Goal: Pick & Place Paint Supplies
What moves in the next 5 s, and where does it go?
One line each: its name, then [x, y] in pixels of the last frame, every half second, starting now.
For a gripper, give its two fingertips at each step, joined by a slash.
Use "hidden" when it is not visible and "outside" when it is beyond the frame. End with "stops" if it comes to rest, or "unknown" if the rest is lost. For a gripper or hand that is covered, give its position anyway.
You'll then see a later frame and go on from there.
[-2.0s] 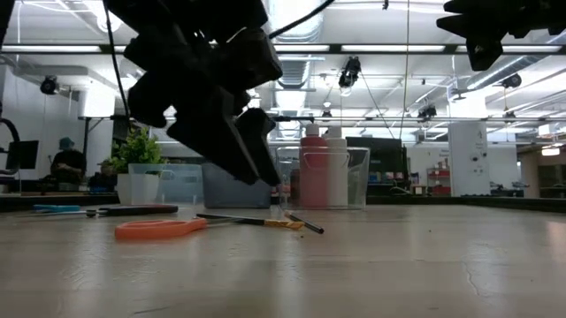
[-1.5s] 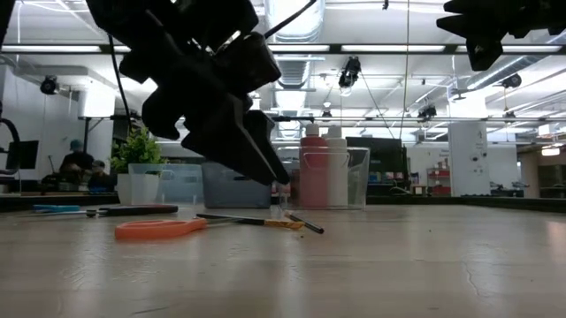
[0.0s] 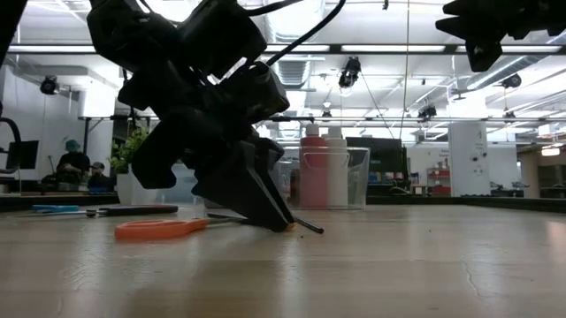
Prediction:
wide paintbrush with black handle: [253, 222] [232, 222] [216, 223] [206, 220] [184, 199] [173, 134] [185, 106] [211, 114] [222, 132] [223, 152] [218, 158]
orange-handled scissors: [173, 228] [130, 233] [96, 238] stops
robot's left gripper: [287, 235]/[279, 240] [283, 237]/[283, 238] [282, 236]/[282, 236] [273, 227]/[273, 227] [249, 206]/[249, 206] [243, 127]/[243, 127] [231, 109]/[232, 109] [240, 114]/[240, 113] [244, 144]/[244, 144] [245, 155]/[245, 155] [238, 157]/[238, 157]

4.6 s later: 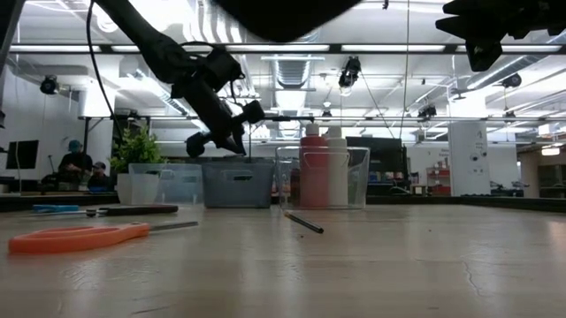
wide paintbrush with black handle: [223, 156] [218, 160] [220, 173] [230, 200] stops
robot's left gripper: [244, 155]/[245, 155] [236, 159]/[237, 159] [229, 170]/[229, 170] [229, 169]/[236, 165] [228, 170]/[237, 165] [229, 169]/[238, 164] [229, 169]/[238, 164] [228, 170]/[237, 166] [241, 153]/[249, 148] [250, 104]/[257, 95] [234, 114]/[241, 103]

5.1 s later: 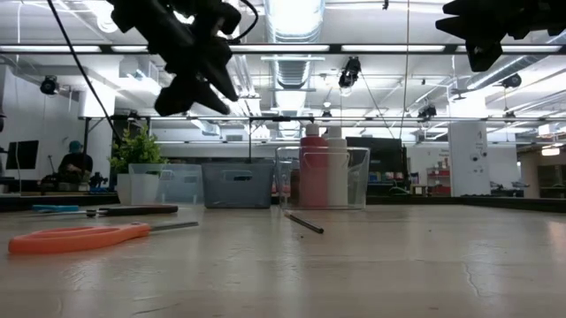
thin paintbrush with black handle: [303, 223] [303, 223] [303, 223] [303, 223] [303, 223] [298, 224] [296, 224] [280, 217] [266, 160] [231, 110] [230, 117]
robot's left gripper: [227, 113]/[235, 101] [227, 109]/[241, 96] [282, 148]/[302, 141] [287, 197]/[308, 192] [291, 216]/[311, 211] [290, 219]/[296, 217] [290, 228]/[294, 227] [280, 212]/[284, 211] [262, 162]/[267, 161] [229, 109]/[232, 108] [229, 116]/[231, 115]

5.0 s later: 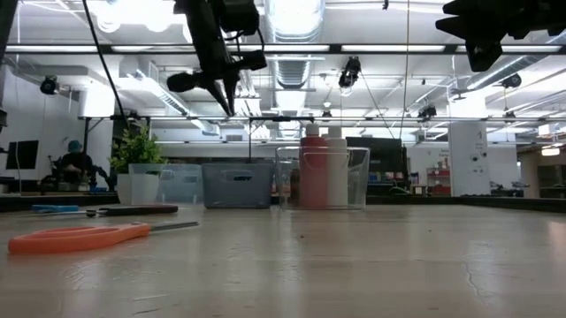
thin paintbrush with black handle: [230, 117] [229, 122] [235, 156] [236, 175] [236, 184] [237, 201] stops
robot's left gripper: [229, 116]/[231, 115] [229, 120]/[231, 120] [233, 157]/[236, 156] [233, 177]/[236, 177] [234, 179]/[236, 178] [231, 179]/[240, 178] [229, 158]/[238, 156] [206, 93]/[214, 90] [176, 104]/[184, 103] [165, 159]/[173, 158] [163, 192]/[171, 190]

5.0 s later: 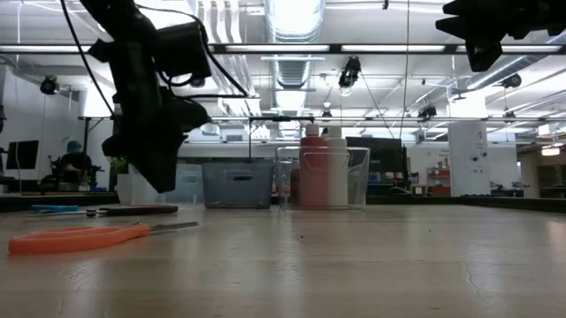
black-handled paint scraper: [110, 212] [110, 212] [109, 212] [109, 209] [113, 191] [124, 176] [146, 163] [169, 151] [182, 155] [184, 167] [184, 179]
robot's left gripper: [163, 192]/[171, 190] [165, 209]/[173, 207] [161, 216]/[169, 214] [164, 216]/[165, 215] [161, 208]/[163, 207] [172, 168]/[174, 167] [192, 125]/[194, 125] [199, 125]/[201, 125] [201, 160]/[203, 160] [206, 173]/[207, 173] [201, 174]/[206, 174]

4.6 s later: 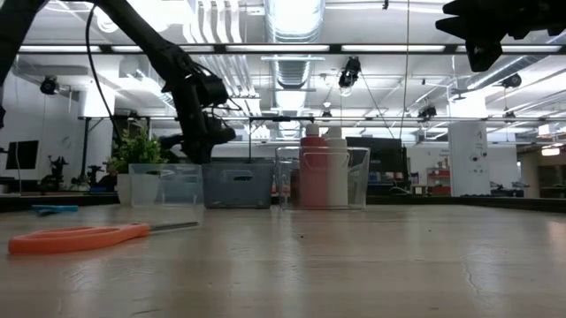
black-handled paint scraper: [184, 169] [184, 181] [182, 186] stops
robot's left gripper: [205, 173]/[206, 173] [200, 174]/[207, 174] [202, 163]/[209, 163] [200, 124]/[207, 122] [196, 123]/[203, 120] [200, 124]/[206, 120] [205, 112]/[214, 106] [201, 113]/[213, 103] [122, 91]/[138, 74] [59, 148]/[76, 134] [55, 191]/[67, 182]

